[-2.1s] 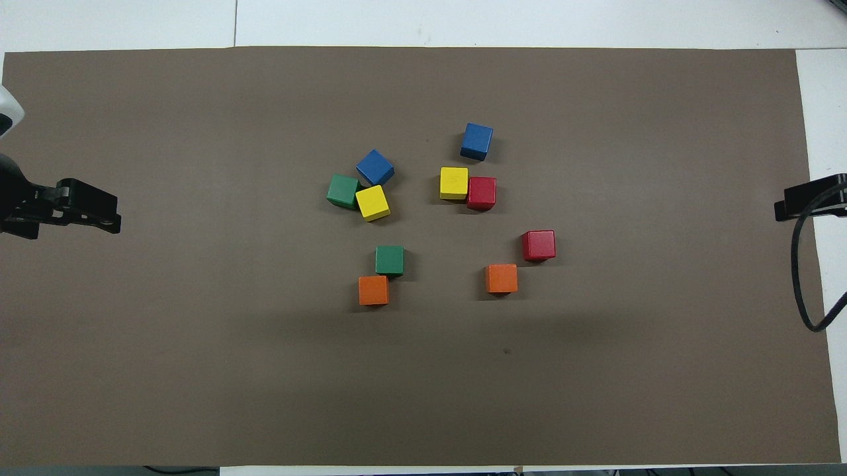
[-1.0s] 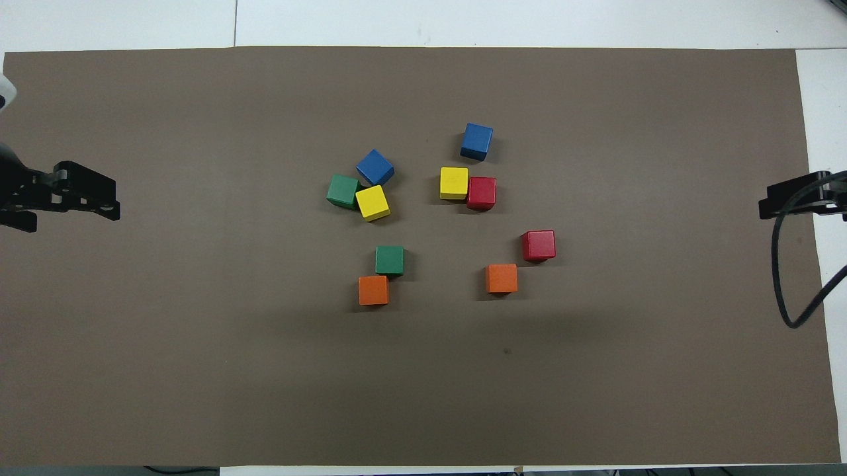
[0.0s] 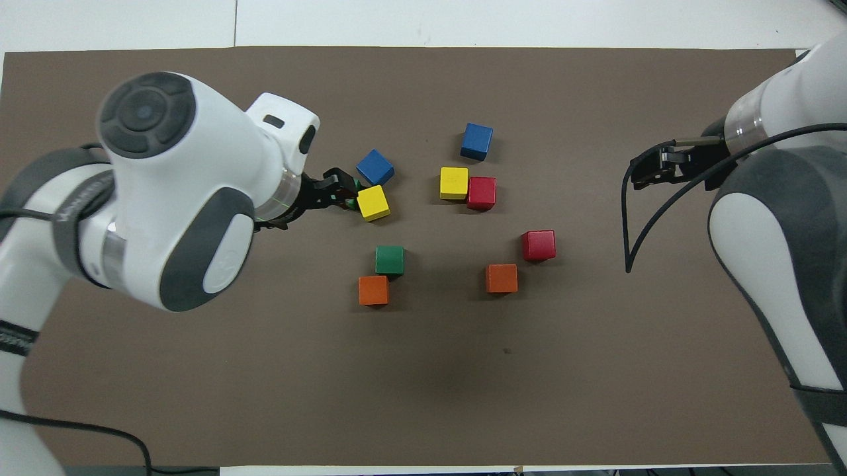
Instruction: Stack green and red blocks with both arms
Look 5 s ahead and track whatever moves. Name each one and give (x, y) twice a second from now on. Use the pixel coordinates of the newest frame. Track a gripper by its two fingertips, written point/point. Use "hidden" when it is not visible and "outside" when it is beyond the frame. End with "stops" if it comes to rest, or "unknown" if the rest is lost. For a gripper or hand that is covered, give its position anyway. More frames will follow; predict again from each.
green cube: (389, 260) (389, 260) (389, 260) (389, 260) (387, 259) (352, 250) (281, 238) (222, 232) (163, 225) (171, 232) (177, 235)
robot's left gripper: (341, 201)/(285, 220) (414, 234)/(366, 249) (416, 252)/(369, 258) (415, 256)/(369, 261) (404, 259)/(378, 262) (375, 246)/(347, 251) (267, 230)/(236, 234) (171, 222)/(141, 227) (175, 224)/(147, 227) (190, 236)/(164, 238) (190, 236)/(164, 238)
robot's right gripper: (704, 182)/(638, 182) (668, 190)/(607, 191) (614, 204)/(558, 203) (608, 208)/(554, 207) (597, 209)/(543, 208) (591, 217)/(538, 217) (581, 229)/(530, 228) (571, 242)/(522, 242) stops

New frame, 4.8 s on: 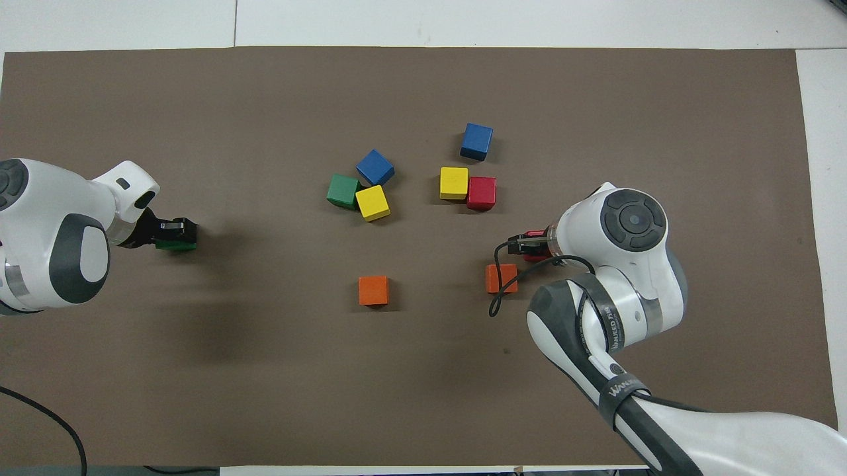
red cube: (539, 245) (540, 244) (577, 234) (648, 223) (668, 224) (661, 222) (658, 221) (658, 221) (658, 221) (658, 221) hidden
robot's left gripper: (190, 236)/(164, 238) (193, 235)/(160, 238) (180, 220)/(132, 230) (222, 201)/(183, 235) (282, 161)/(262, 209) (371, 161)/(354, 203) (354, 161)/(336, 203) (338, 152)/(321, 195) (342, 159)/(325, 201) (347, 170)/(329, 211) (344, 180)/(333, 206)
robot's right gripper: (567, 249)/(520, 248) (561, 246)/(520, 245) (558, 247)/(532, 246) (662, 221)/(632, 223) (686, 228)/(658, 232) (673, 218)/(647, 221) (672, 219)/(646, 222) (670, 219)/(644, 222) (688, 214)/(642, 219) (712, 193)/(660, 199) (634, 170)/(577, 174)

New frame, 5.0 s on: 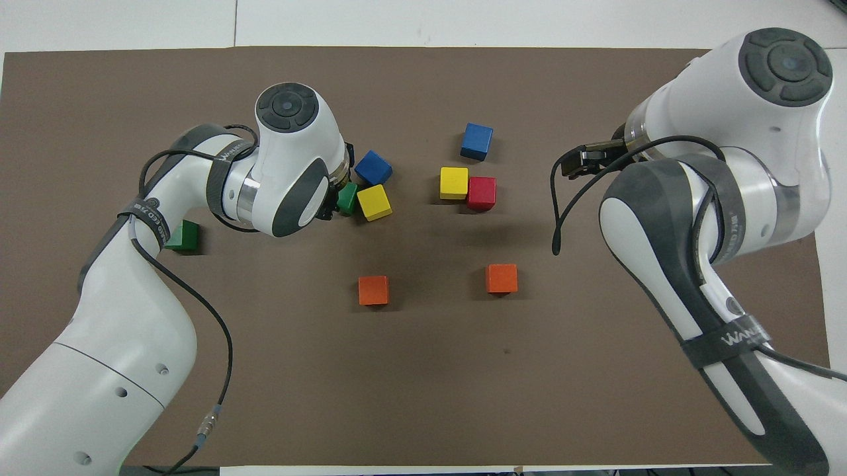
green cube: (343, 197) (312, 189) (228, 208) (161, 216) (140, 229) (153, 232) stops
robot's left gripper: (344, 181)/(334, 205) (314, 171)/(301, 196) (241, 195)/(212, 208) (176, 208)/(144, 211) (154, 223)/(124, 222) (171, 227)/(143, 226) stops
robot's right gripper: (630, 168)/(573, 172) (576, 169)/(523, 177) (516, 170)/(476, 205) (492, 163)/(472, 211) (488, 179)/(472, 226) (501, 178)/(488, 225) (516, 160)/(503, 208) (509, 158)/(499, 206) (493, 168)/(485, 215) (489, 164)/(482, 210) (481, 167)/(474, 213)

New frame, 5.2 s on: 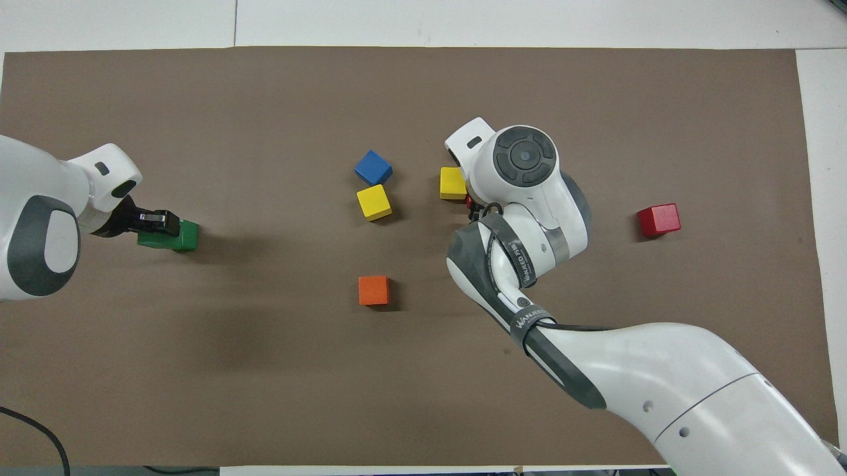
red cube: (482, 193) (482, 193) (483, 193) (499, 190) (595, 150) (690, 159) (706, 186) (694, 209) (686, 215) (679, 214) (672, 216)
robot's left gripper: (173, 228)/(145, 227) (174, 226)/(146, 226) (175, 227)/(145, 226) (183, 230)/(135, 228) (168, 227)/(116, 227) (121, 241)/(58, 242) (95, 255)/(25, 255) (100, 247)/(30, 245) (109, 219)/(41, 222) (112, 216)/(43, 217) (107, 215)/(37, 216)
robot's right gripper: (480, 168)/(473, 213) (480, 170)/(473, 215) (479, 180)/(475, 206) (499, 174)/(494, 201) (605, 136)/(587, 164) (734, 142)/(701, 152) (710, 181)/(680, 185) (706, 205)/(676, 207) (704, 212)/(673, 214) (706, 201)/(676, 202) (697, 205)/(667, 206)

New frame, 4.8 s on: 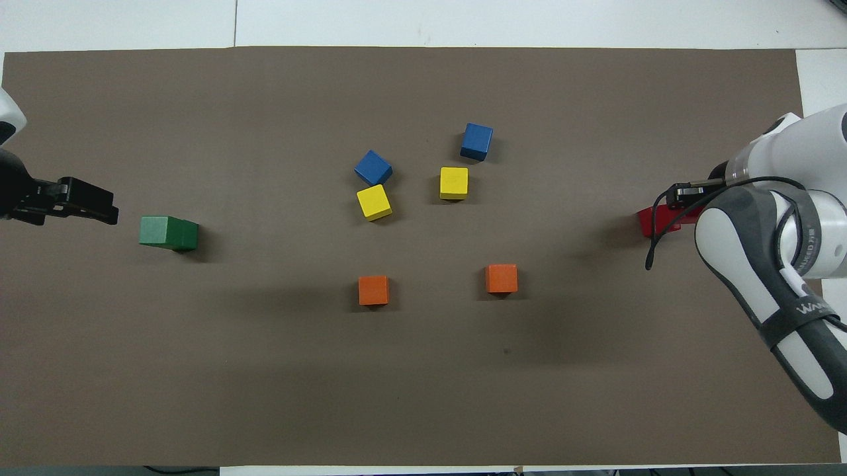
robot's right gripper: (702, 201)/(672, 202) (691, 209)/(661, 211) (684, 216)/(655, 217) (689, 217)/(660, 219) (689, 216)/(660, 218) (690, 216)/(658, 218) (702, 209)/(656, 212) (748, 173)/(689, 176) (827, 160)/(753, 162) outside/(772, 194) outside/(787, 208)

